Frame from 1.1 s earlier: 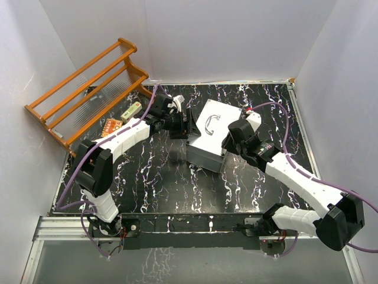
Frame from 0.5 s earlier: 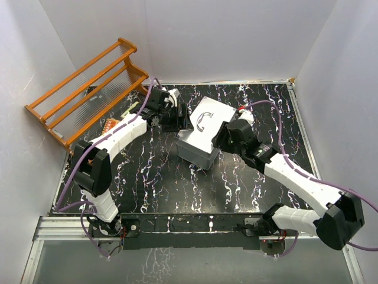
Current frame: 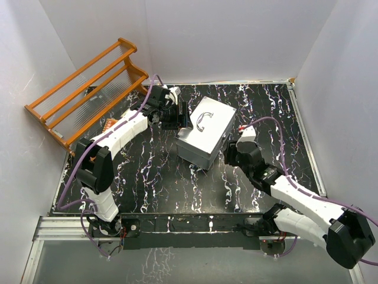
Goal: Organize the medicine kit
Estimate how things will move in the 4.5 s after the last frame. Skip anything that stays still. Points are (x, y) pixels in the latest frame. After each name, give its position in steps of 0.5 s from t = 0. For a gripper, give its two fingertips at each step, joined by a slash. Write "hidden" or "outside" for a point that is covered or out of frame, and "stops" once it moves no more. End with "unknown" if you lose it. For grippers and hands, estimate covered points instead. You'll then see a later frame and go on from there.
robot's left gripper: (179, 128)/(191, 127) (180, 128)/(191, 127) (181, 127)/(191, 126) (181, 127)/(190, 126) (181, 127)/(190, 126) (181, 127)/(189, 125) (181, 127)/(189, 125) (182, 126)/(189, 125) (181, 126)/(190, 124) (146, 113)/(166, 112)
robot's right gripper: (225, 151)/(232, 150) (219, 148)/(225, 147) (224, 142)/(228, 141) (229, 137)/(232, 137) (226, 134)/(230, 133) (225, 133)/(229, 132) (224, 127)/(228, 127) (228, 130)/(228, 130) (225, 134)/(226, 134) (253, 118)/(263, 123)

